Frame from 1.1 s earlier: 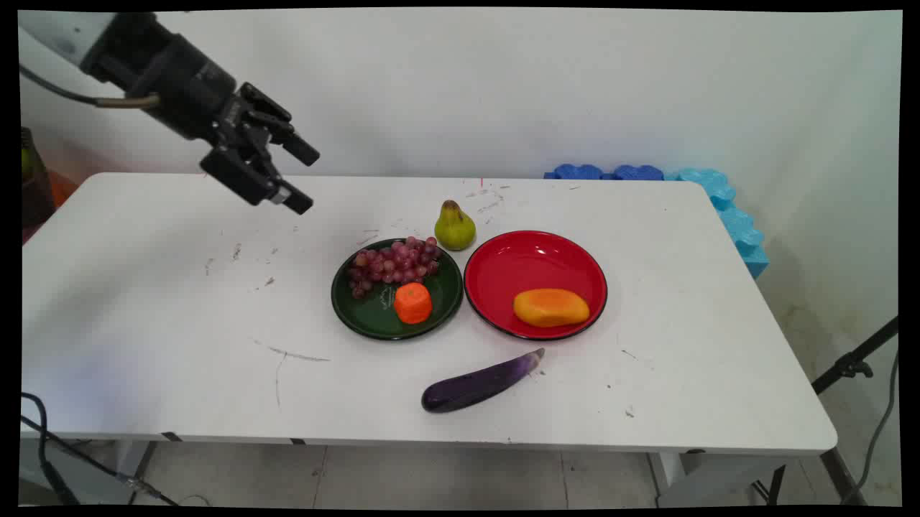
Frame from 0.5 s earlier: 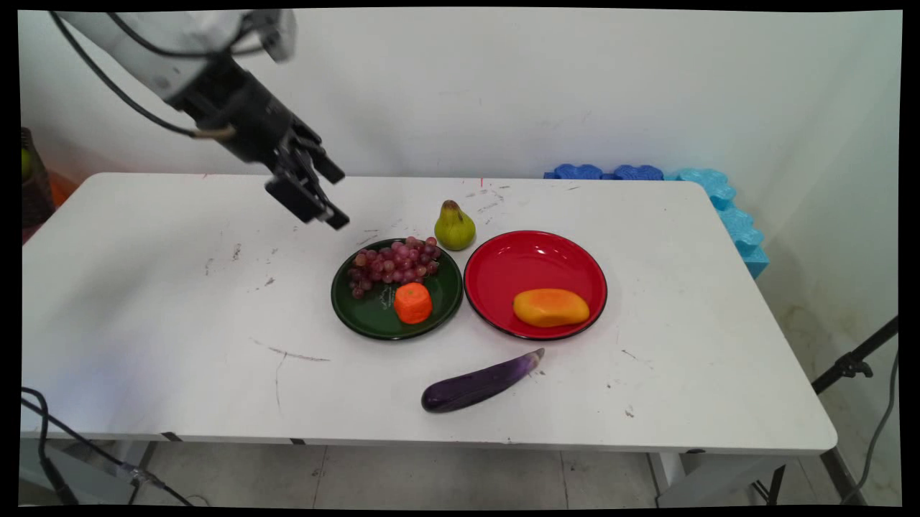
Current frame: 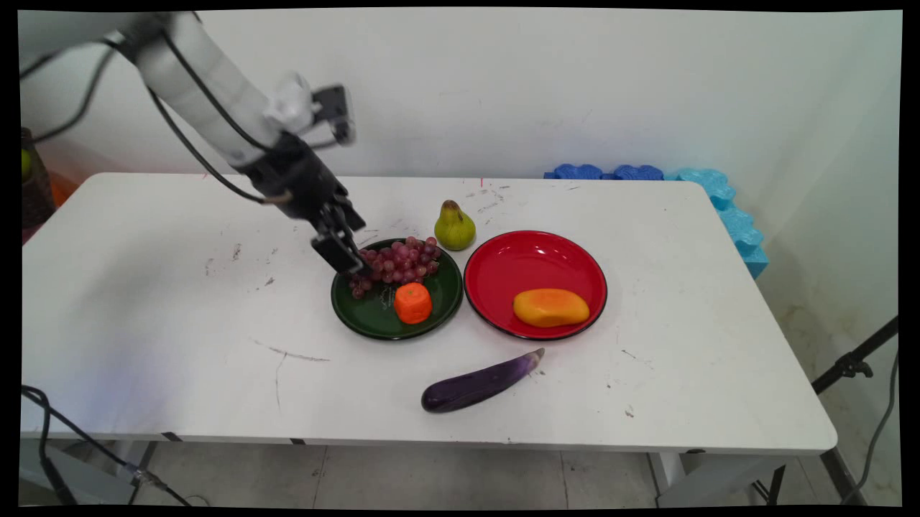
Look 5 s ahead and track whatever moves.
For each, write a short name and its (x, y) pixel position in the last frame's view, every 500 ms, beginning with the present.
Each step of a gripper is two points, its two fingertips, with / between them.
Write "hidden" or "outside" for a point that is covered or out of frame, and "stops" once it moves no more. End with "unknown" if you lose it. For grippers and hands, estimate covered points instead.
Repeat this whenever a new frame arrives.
small orange fruit: (413, 303) (413, 303) (413, 303) (413, 303) (414, 308) (419, 303) (430, 274) (454, 257) (463, 284) (460, 330) (464, 345)
black robot gripper: (358, 270)/(361, 225) (383, 295)/(386, 257) (394, 308)/(399, 270) (402, 317)/(409, 280) (410, 315)/(416, 289) (414, 310)/(419, 285) (425, 281)/(433, 253) (451, 263)/(457, 236) (461, 291)/(466, 263) (459, 340)/(461, 311) (463, 356)/(466, 326)

